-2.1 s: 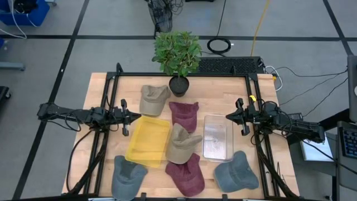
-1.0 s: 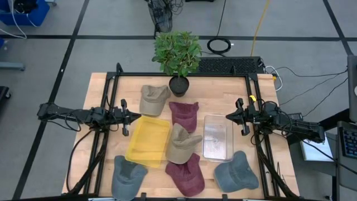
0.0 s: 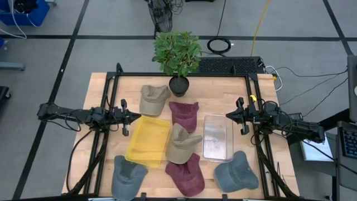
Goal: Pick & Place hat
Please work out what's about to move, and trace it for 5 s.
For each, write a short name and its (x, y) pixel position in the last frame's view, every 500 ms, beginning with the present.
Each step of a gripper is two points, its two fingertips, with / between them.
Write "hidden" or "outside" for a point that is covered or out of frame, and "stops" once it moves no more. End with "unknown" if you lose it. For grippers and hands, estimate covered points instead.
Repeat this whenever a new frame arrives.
tan baseball cap: (182, 144) (182, 144) (182, 144) (182, 144) (182, 144) (182, 144) (182, 144) (182, 144) (182, 142) (183, 140) (194, 140)
robot's left gripper: (142, 115)/(142, 116) (142, 115)/(142, 116) (142, 117)/(142, 118) (141, 118)/(141, 118) (167, 123)/(167, 124) (183, 132)/(182, 135) (187, 137)/(185, 149) (184, 137)/(181, 149) (183, 139)/(182, 144) (182, 140)/(182, 141) (188, 134)/(188, 135)

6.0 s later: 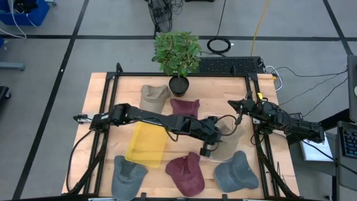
tan baseball cap: (225, 139) (219, 136) (217, 135) stops
robot's left gripper: (222, 139)/(222, 139) (217, 134)/(217, 134) (216, 135)/(216, 135) (216, 135)/(215, 140) (218, 128)/(216, 140) (200, 115)/(197, 126) (168, 107)/(168, 107) (159, 103)/(159, 104) (154, 98)/(154, 98) (149, 90)/(150, 93) (154, 93)/(156, 101)

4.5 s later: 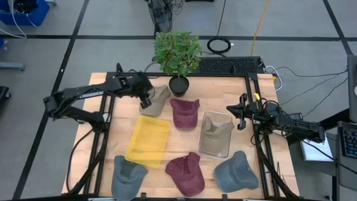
tan baseball cap: (153, 99) (153, 99) (153, 99) (153, 96) (150, 90) (161, 104) (179, 129) (205, 140) (221, 135) (219, 131) (217, 132)
robot's left gripper: (149, 91)/(150, 94) (154, 93)/(156, 102) (153, 95)/(155, 103) (153, 96)/(153, 96) (148, 88)/(148, 88) (157, 104)/(157, 105) (172, 129)/(172, 129) (200, 137)/(200, 138) (218, 132)/(218, 132) (215, 130)/(215, 130) (212, 131)/(212, 131)

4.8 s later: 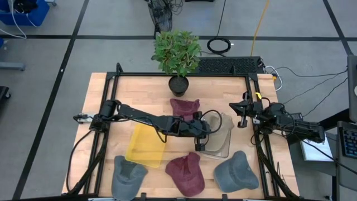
robot's left gripper: (212, 130)/(212, 131) (211, 132)/(211, 132) (215, 135)/(214, 141) (171, 109)/(171, 111) (148, 113)/(148, 113) (148, 102)/(148, 102) stops
robot's right gripper: (231, 103)/(231, 103) (231, 103)/(231, 103) (230, 103)/(230, 103) (229, 104)/(229, 104) (229, 107)/(229, 107) (225, 103)/(225, 103) (212, 119)/(212, 119) (218, 130)/(218, 130) (218, 132)/(218, 132) (214, 130)/(214, 130) (196, 135)/(196, 135)

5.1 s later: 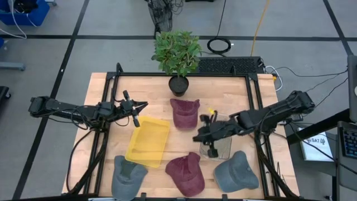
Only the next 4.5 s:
robot's left gripper: (148, 102)/(149, 103) (149, 102)/(149, 104) (149, 103)/(149, 104) (149, 103)/(149, 104) (149, 103)/(149, 104) (149, 105)/(149, 106) (150, 104)/(151, 105) (167, 125)/(168, 132) (180, 162)/(179, 173) (183, 168)/(182, 181)
robot's right gripper: (193, 140)/(193, 140) (181, 148)/(181, 148) (202, 132)/(202, 132) (217, 120)/(217, 120) (224, 122)/(224, 122) (224, 124)/(224, 124) (222, 119)/(222, 119) stops

